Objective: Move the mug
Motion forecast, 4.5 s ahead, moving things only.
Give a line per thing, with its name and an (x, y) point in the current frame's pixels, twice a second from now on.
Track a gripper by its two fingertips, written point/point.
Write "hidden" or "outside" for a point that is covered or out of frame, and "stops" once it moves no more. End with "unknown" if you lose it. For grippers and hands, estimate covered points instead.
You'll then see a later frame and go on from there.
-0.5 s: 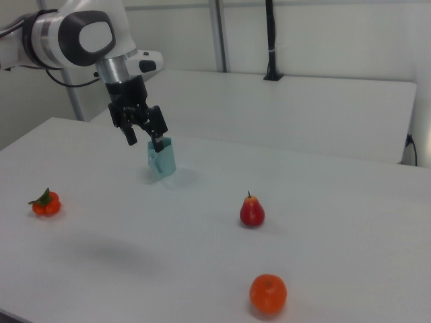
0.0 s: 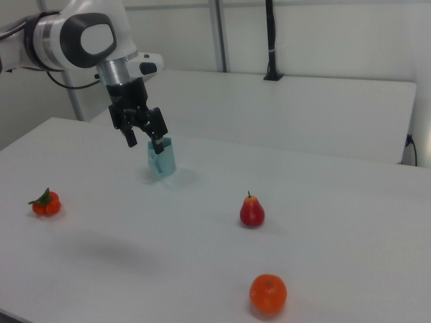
light blue mug: (162, 158) (162, 158) (162, 158) (162, 158) (162, 157) (157, 166) (148, 184) (140, 202) (135, 211) (135, 211)
gripper: (160, 152)/(135, 146) (159, 140)/(134, 136) (160, 149)/(136, 146) (167, 164)/(144, 160) (159, 166)/(149, 164) (158, 159)/(151, 158) (147, 164)/(140, 163) (129, 211)/(123, 209) (131, 217)/(110, 210) (132, 164)/(109, 160)

